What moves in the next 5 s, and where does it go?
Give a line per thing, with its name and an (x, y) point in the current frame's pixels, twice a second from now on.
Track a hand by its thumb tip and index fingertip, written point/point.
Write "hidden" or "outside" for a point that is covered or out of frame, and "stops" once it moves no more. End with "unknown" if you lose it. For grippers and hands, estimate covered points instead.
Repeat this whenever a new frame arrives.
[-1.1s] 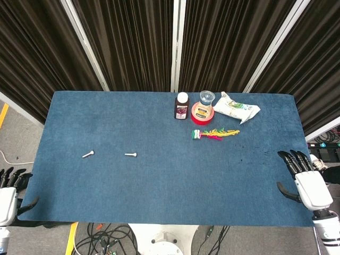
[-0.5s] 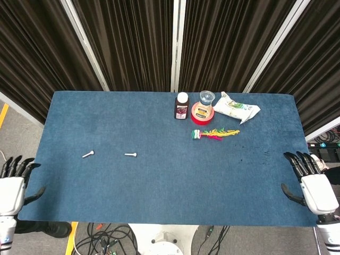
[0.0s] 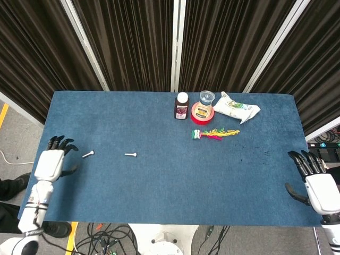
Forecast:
left robot hand: (78, 165)/(78, 150) (88, 158)/(87, 150) (88, 159)/(84, 153) (87, 158)/(85, 154) (85, 157)/(83, 153) (85, 155)/(87, 150) (89, 154)/(92, 151) (91, 155)/(94, 151) (91, 157)/(94, 150) (110, 156)/(111, 145) (120, 158)/(122, 147)
right robot hand: (286, 184)/(288, 152) (289, 181)/(291, 149) (288, 181)/(291, 149) (288, 181)/(290, 150) (289, 182)/(291, 151) (290, 183)/(293, 152) (291, 183)/(294, 152) stops

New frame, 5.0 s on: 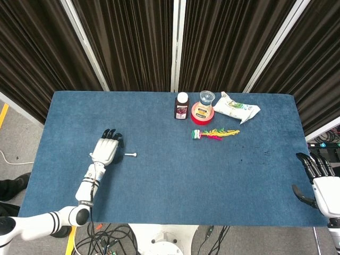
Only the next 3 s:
small metal bolt: (131, 155) (131, 155) (131, 154) (127, 154) (122, 154) hidden hidden

